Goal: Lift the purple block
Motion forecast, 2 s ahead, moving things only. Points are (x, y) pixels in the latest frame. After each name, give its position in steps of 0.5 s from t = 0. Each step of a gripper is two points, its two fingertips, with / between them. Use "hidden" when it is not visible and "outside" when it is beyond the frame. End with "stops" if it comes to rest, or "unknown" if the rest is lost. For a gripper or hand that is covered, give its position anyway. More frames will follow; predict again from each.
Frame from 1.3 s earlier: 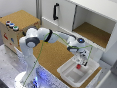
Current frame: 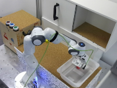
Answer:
gripper: (83, 65)/(77, 61) (83, 64)/(77, 61) (82, 64)/(79, 62) (82, 63)/(80, 62) (82, 57)/(80, 55)

